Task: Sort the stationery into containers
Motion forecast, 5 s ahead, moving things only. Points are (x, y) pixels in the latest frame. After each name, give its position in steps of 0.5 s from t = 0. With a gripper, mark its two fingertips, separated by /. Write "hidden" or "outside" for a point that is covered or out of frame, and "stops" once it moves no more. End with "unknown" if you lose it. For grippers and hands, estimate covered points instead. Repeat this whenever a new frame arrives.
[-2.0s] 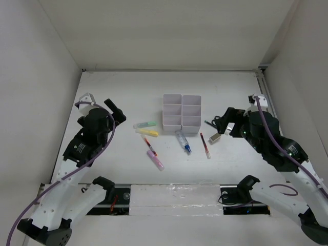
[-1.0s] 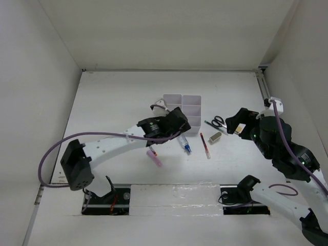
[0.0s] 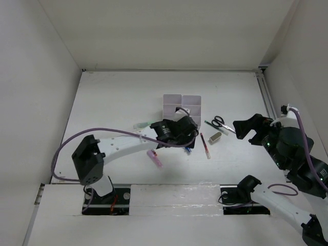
robot's left gripper: (171, 138)/(190, 142) (184, 141)/(194, 159) (195, 142)/(199, 162) (177, 120)/(191, 137) (162, 117)/(181, 127) (140, 111)/(160, 111) (184, 134)/(193, 152) (198, 135)/(206, 153) (191, 132)/(210, 138) (175, 144)/(191, 136) (173, 145)/(185, 138)
robot's right gripper: (235, 120)/(253, 124) (233, 123)/(251, 124) (240, 124)/(257, 124) (244, 124)/(262, 124) (237, 122)/(255, 122) (228, 119)/(245, 119) (226, 120)/(243, 118) (232, 122)/(249, 120) (236, 123)/(252, 121) (232, 122)/(248, 120) (232, 122)/(247, 119)

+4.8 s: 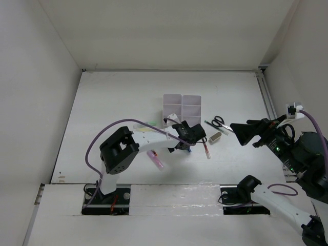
clear bottle with blue cap: (183, 141) (183, 141) (182, 143) (181, 147) (176, 134) (170, 113) (167, 111) (158, 108) (160, 119) (158, 122) (156, 125)
robot's left gripper: (173, 145)/(186, 138) (172, 143)/(184, 137) (175, 141)/(180, 138) (175, 143)/(179, 141) (183, 136)/(188, 133) (170, 110)/(173, 107) (172, 113)/(175, 110) (159, 103)/(160, 99) (161, 115)/(162, 110) (158, 116)/(158, 111) (158, 121)/(158, 116)
robot's right gripper: (232, 122)/(247, 119) (232, 122)/(247, 119) (231, 123)/(247, 120) (232, 123)/(247, 120) (226, 126)/(241, 122) (210, 132)/(223, 124) (194, 135)/(204, 124) (177, 133)/(190, 120) (161, 137)/(175, 120) (156, 145)/(166, 130) (154, 138)/(167, 124)

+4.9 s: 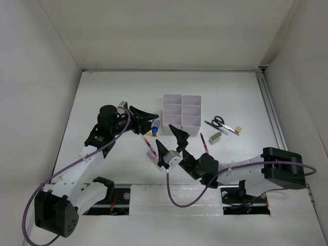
clear bottle with blue cap: (156, 125) (155, 125) (155, 126) (155, 126) (155, 126) (155, 126) (155, 126) (154, 125) (167, 110) (182, 93) (192, 83)
robot's left gripper: (158, 121)/(158, 116) (158, 121)/(158, 117) (157, 122)/(157, 118) (158, 123)/(158, 118) (158, 122)/(158, 118) (157, 122)/(157, 118) (156, 122)/(157, 118) (155, 125)/(156, 112) (149, 121)/(153, 106) (139, 126)/(146, 111) (128, 126)/(139, 113)
robot's right gripper: (155, 139)/(168, 125) (150, 137)/(162, 123) (147, 135)/(156, 124) (149, 132)/(154, 125) (149, 130)/(154, 124) (149, 130)/(154, 124) (149, 130)/(154, 124) (150, 130)/(155, 124) (154, 119)/(160, 114) (178, 79)/(186, 76) (193, 79)/(199, 78)

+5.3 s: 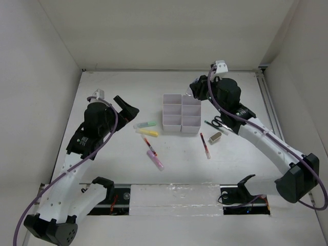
clear bottle with blue cap: (193, 88) (193, 91) (194, 93) (194, 96) (192, 103) stops
robot's left gripper: (124, 120)/(138, 110) (123, 121)/(138, 113) (123, 122)/(138, 114) (123, 123)/(139, 115) (125, 124)/(140, 116) (123, 123)/(138, 115) (116, 127)/(130, 118) (121, 133)/(136, 123) (123, 141)/(135, 127) (117, 138)/(130, 125) (114, 137)/(129, 125)
robot's right gripper: (191, 84)/(197, 83) (191, 88)/(196, 87) (193, 90)/(198, 89) (193, 92)/(198, 92) (190, 93)/(200, 92) (190, 86)/(206, 83) (200, 102)/(215, 100) (191, 121)/(205, 116) (167, 140)/(180, 133) (149, 136)/(156, 133) (146, 142)/(152, 139)

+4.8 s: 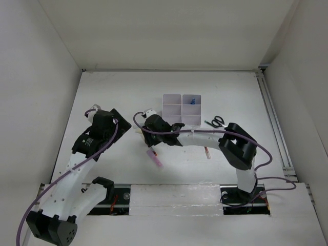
orange pen with clear cap: (150, 146) (150, 146) (149, 146) (147, 144) (147, 130) (160, 102) (165, 93) (167, 93) (170, 93) (170, 95) (168, 96)
robot's left gripper: (115, 137)/(129, 124) (110, 139)/(125, 125) (97, 135)/(111, 119) (99, 136)/(114, 121) (101, 134)/(116, 120) (102, 133)/(117, 120) (103, 132)/(118, 119) (106, 131)/(121, 120) (108, 130)/(124, 120) stops
robot's right gripper: (146, 141)/(152, 138) (147, 142)/(151, 139) (147, 142)/(148, 142) (144, 143)/(145, 143) (144, 123)/(145, 122) (162, 93)/(162, 92) (166, 89)/(166, 89) (164, 93)/(165, 92) (168, 92)/(168, 91) (167, 94)/(167, 93) (164, 96)/(164, 95)

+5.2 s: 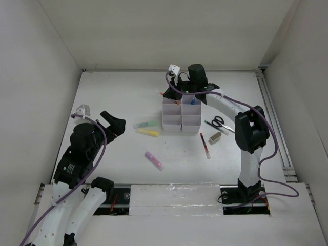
orange pen with clear cap: (167, 97) (166, 93) (166, 94) (168, 96) (170, 102) stops
robot's left gripper: (109, 130)/(125, 120) (109, 130)/(125, 121) (110, 129)/(126, 121) (110, 129)/(126, 121) (111, 129)/(127, 121) (111, 129)/(127, 121) (111, 129)/(127, 121) (112, 128)/(128, 122) (139, 127)/(154, 122) (163, 141)/(180, 135) (124, 127)/(141, 118)
robot's right gripper: (163, 96)/(164, 95) (163, 93)/(163, 92) (164, 92)/(164, 91) (165, 93)/(165, 92) (166, 96)/(167, 93) (168, 88)/(176, 74) (186, 90)/(202, 86) (197, 129)/(212, 134) (230, 115)/(242, 125) (227, 121)/(242, 127) (202, 141)/(215, 145)

